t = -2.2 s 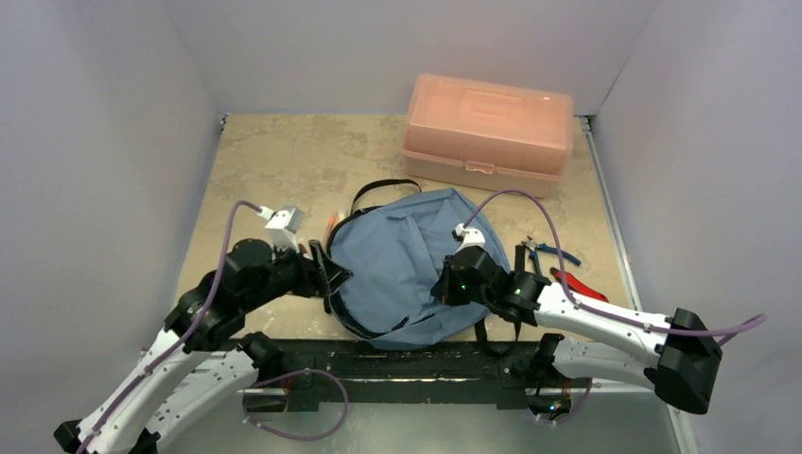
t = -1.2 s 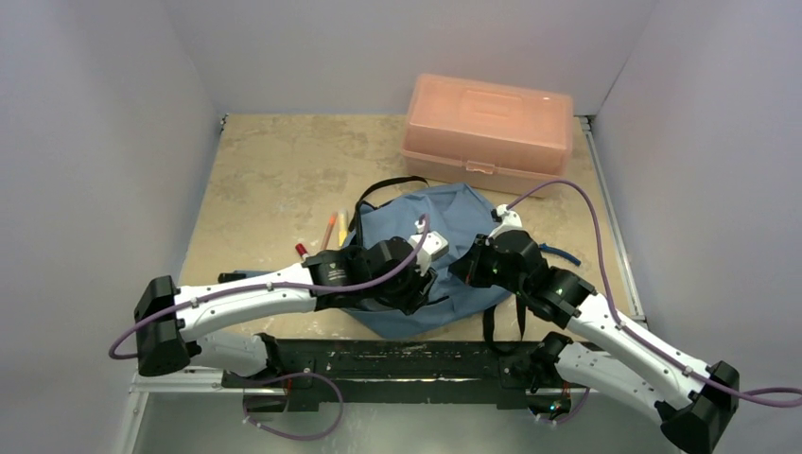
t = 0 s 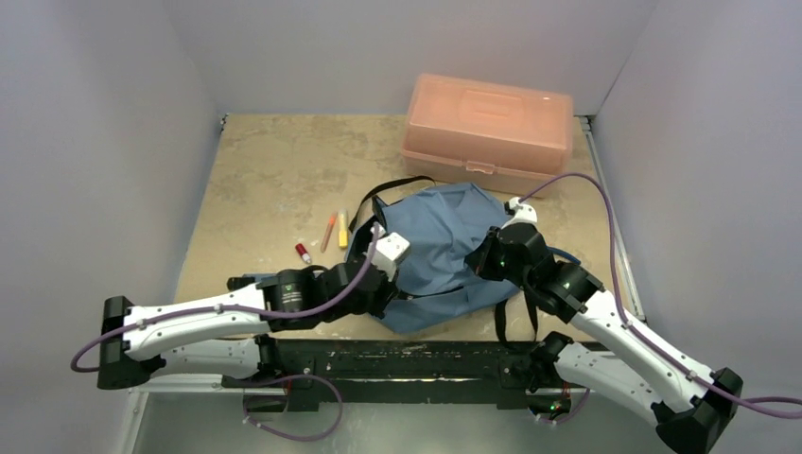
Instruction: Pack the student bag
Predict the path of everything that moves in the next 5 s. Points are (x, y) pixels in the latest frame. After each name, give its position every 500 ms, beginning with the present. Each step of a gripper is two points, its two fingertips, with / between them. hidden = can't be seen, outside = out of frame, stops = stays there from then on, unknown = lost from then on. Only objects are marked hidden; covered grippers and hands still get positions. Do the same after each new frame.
robot's left gripper: (398, 288)/(399, 289) (406, 274)/(407, 275) (404, 271)/(405, 272) (402, 265)/(403, 265) (389, 284)/(410, 291) (368, 271)/(395, 278) (351, 262)/(380, 269) (390, 284)/(406, 290) (402, 293)/(416, 301) (408, 298)/(410, 299) (383, 263)/(384, 263)
robot's right gripper: (470, 257)/(470, 257) (442, 261)/(469, 251) (406, 315)/(419, 293) (410, 303)/(426, 279) (415, 297)/(443, 284) (426, 284)/(451, 302) (403, 303)/(426, 321) (415, 307)/(415, 307) (419, 306)/(419, 306) (426, 309)/(426, 309) (445, 297)/(445, 297)

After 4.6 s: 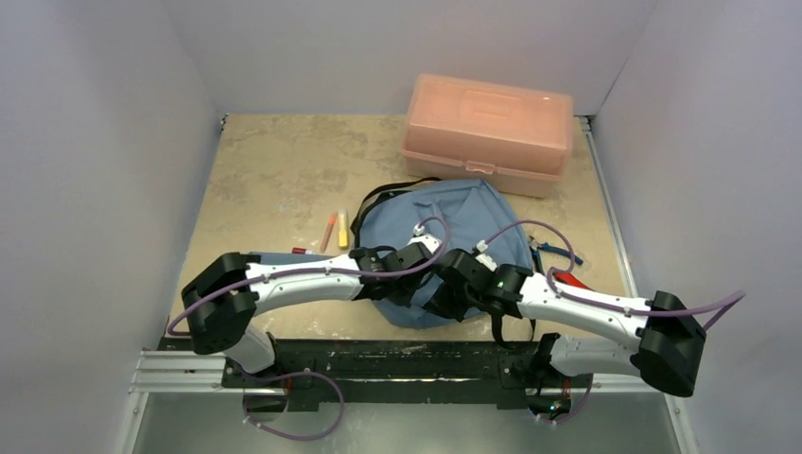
blue backpack: (444, 252) (450, 250) (443, 248) (447, 250) (450, 252) (449, 258) (451, 263) (451, 268) (450, 279) (448, 283) (446, 285)
robot's left gripper: (404, 293)/(405, 293) (372, 257)/(373, 257) (381, 255)/(381, 255) (388, 260)/(389, 260) (358, 226)/(359, 226) (371, 194)/(372, 194) (375, 223)/(376, 223) (376, 214)/(377, 214) (389, 175)/(390, 175) (368, 202)/(386, 201) (365, 274)/(385, 271)
robot's right gripper: (428, 306)/(428, 306) (449, 293)/(449, 293) (418, 286)/(441, 280) (388, 283)/(394, 271) (401, 281)/(401, 281) (391, 316)/(404, 285) (362, 263)/(392, 247) (382, 265)/(382, 265) (384, 299)/(384, 298) (374, 321)/(385, 307) (374, 310)/(379, 298)

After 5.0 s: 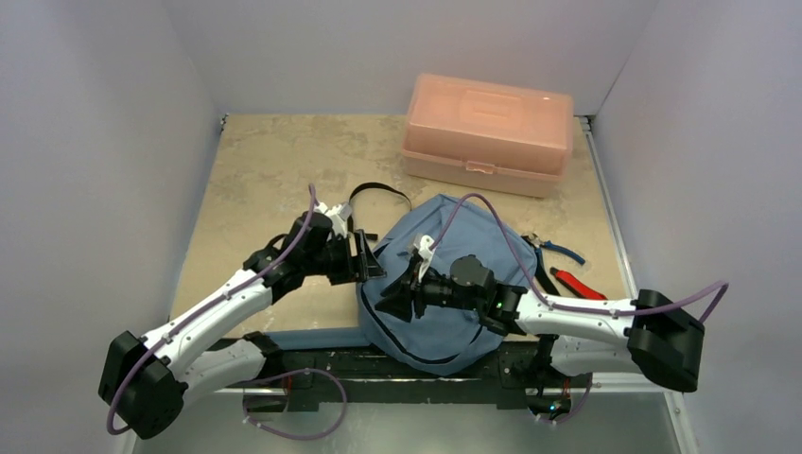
robot's left gripper: (365, 277)/(384, 273) (350, 283)/(374, 277) (364, 293)/(367, 292) (372, 291)/(373, 291) (369, 291)/(370, 291) (366, 294)/(372, 295) (364, 294)/(365, 295) (357, 294)/(365, 295) (359, 296)/(365, 296) (362, 297)/(368, 296) (347, 277)/(360, 274)
robot's right gripper: (374, 307)/(379, 296) (383, 278)/(391, 267) (378, 281)/(382, 271) (376, 279)/(378, 257) (370, 280)/(369, 268) (372, 267)/(372, 267) (388, 242)/(388, 242) (393, 248)/(412, 229) (417, 256)/(421, 253) (404, 268)/(413, 265) (390, 288)/(416, 275)

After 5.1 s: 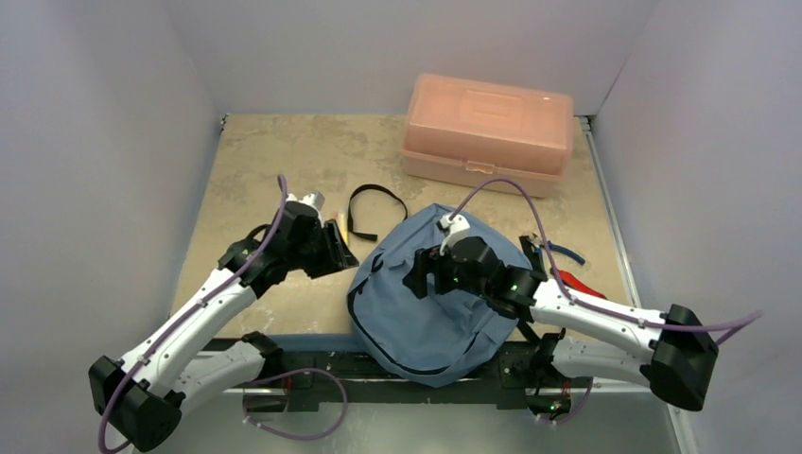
robot's left gripper: (343, 267)/(357, 263) (398, 274)/(411, 264) (413, 272)/(426, 261) (399, 275)/(413, 264) (404, 281)/(405, 280) (411, 274)/(412, 274) (418, 268)/(419, 268) (416, 268)/(418, 267) (416, 269)/(424, 262) (401, 300)/(414, 290) (417, 318)/(434, 305)
robot's right gripper: (403, 281)/(429, 270) (430, 292)/(431, 292) (421, 299)/(422, 298) (419, 299)/(420, 298) (414, 301)/(416, 300) (401, 311)/(410, 302) (417, 267)/(421, 265) (423, 270)/(425, 269) (419, 303)/(423, 301) (425, 302)/(433, 300) (458, 302)/(465, 302)

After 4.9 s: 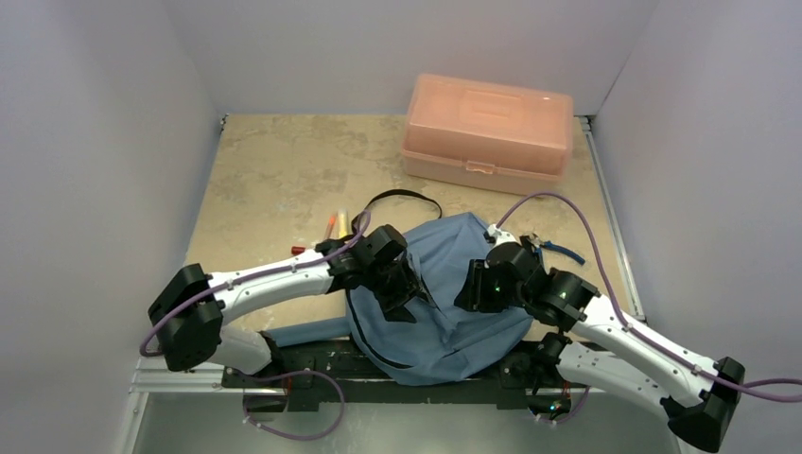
robot's left gripper: (416, 318)/(433, 305) (434, 320)/(447, 311) (435, 330)/(448, 320) (439, 323)/(440, 322) stops
robot's right gripper: (456, 301)/(465, 302) (454, 312)/(454, 312) (450, 312)/(450, 312) (449, 315)/(450, 315) (437, 318)/(441, 317) (437, 316)/(443, 314) (441, 311)/(441, 311) (428, 288)/(428, 288) (415, 226)/(415, 226) (436, 292)/(444, 293) (427, 288)/(432, 290)

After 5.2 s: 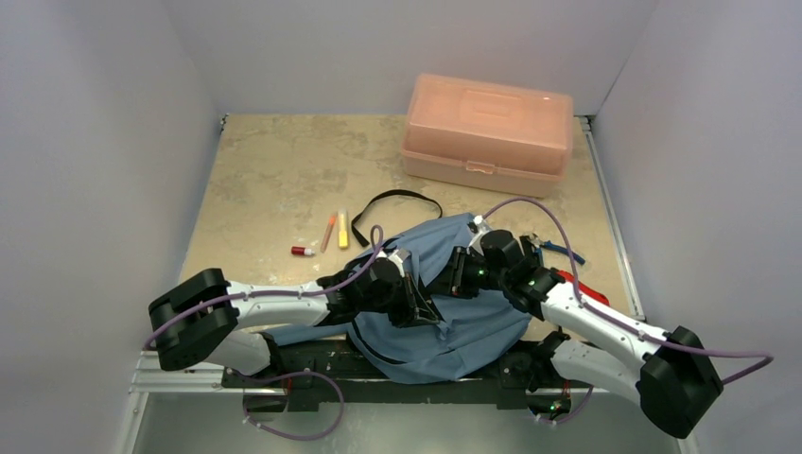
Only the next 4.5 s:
robot's left gripper: (437, 319)/(437, 319) (437, 319)/(437, 318) (436, 308)/(437, 308) (436, 306)/(437, 305) (434, 305)/(435, 305) (433, 306)/(433, 305) stops
robot's right gripper: (427, 288)/(430, 289) (423, 261)/(423, 261) (413, 222)/(413, 222) (432, 243)/(451, 238) (424, 277)/(446, 268) (436, 274)/(450, 269) (425, 264)/(446, 256) (415, 264)/(433, 256) (414, 264)/(440, 254) (427, 286)/(451, 273)

